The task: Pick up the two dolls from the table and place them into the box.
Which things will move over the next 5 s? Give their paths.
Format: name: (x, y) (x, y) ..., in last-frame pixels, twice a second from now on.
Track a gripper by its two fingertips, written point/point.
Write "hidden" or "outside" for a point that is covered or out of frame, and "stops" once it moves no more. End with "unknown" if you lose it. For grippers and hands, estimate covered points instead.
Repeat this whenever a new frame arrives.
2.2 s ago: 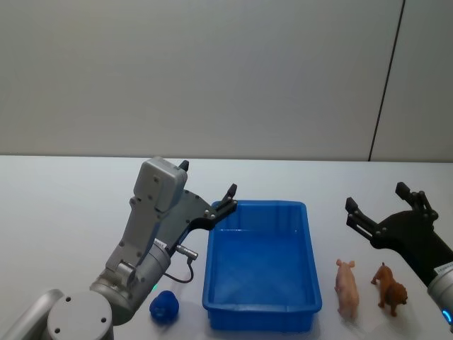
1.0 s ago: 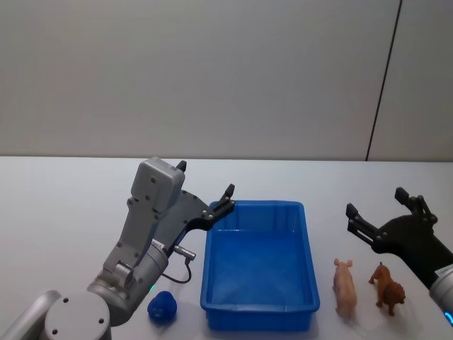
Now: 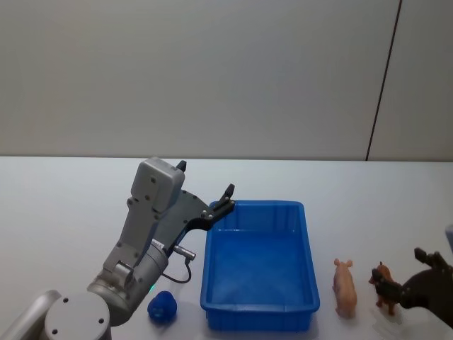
brown toy lion: (389, 289) (388, 288) (387, 286) (384, 264) (364, 231) (319, 220) (288, 236) (267, 270) (256, 292) stops
robot's right gripper: (374, 275)/(413, 254) (374, 299)/(409, 278) (378, 298)/(398, 287) (377, 281)/(393, 272) (362, 242)/(378, 232) (311, 232)/(327, 220) (279, 253)/(294, 241) (270, 260)/(294, 241) (279, 254)/(314, 228) (310, 260)/(346, 237) (325, 281)/(360, 257)

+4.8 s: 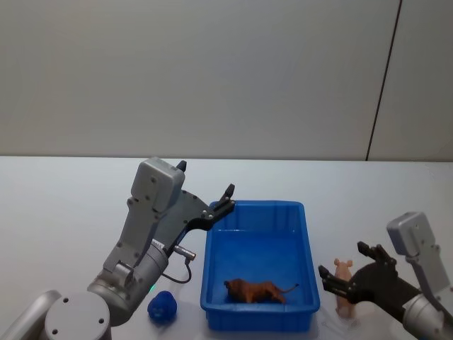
pink toy pig: (345, 288) (345, 288) (344, 288) (343, 285) (345, 257) (326, 219) (301, 250) (287, 268) (289, 266) stops
robot's left gripper: (183, 164)/(228, 186) (183, 164)/(228, 186) (183, 164)/(228, 186) (183, 164)/(228, 186) (183, 164)/(228, 186) (183, 164)/(228, 186) (183, 164)/(228, 186) (183, 164)/(228, 186) (183, 164)/(228, 186) (182, 166)/(227, 188) (169, 190)/(213, 211)
robot's right gripper: (321, 272)/(357, 249) (325, 293)/(360, 269) (322, 307)/(353, 285) (332, 301)/(348, 292) (336, 277)/(350, 269) (320, 240)/(334, 231) (284, 241)/(299, 230) (269, 251)/(299, 228) (299, 239)/(335, 216) (326, 234)/(363, 213) (334, 233)/(371, 211)

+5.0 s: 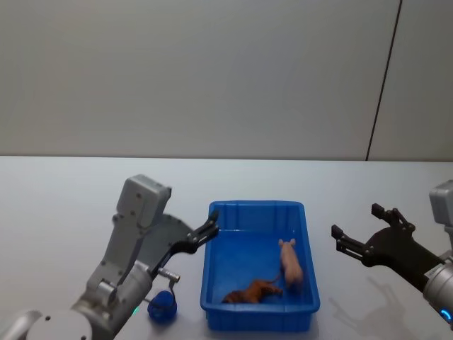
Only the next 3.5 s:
small blue toy: (163, 307) (163, 307) (163, 307) (163, 307) (163, 306) (163, 305) (171, 271) (217, 233)
robot's left gripper: (169, 190)/(213, 211) (148, 236)/(193, 252) (137, 272)/(181, 288) (137, 285)/(177, 303) (145, 298)/(176, 315) (153, 300)/(172, 311) (164, 264)/(180, 274) (210, 221)/(226, 231)

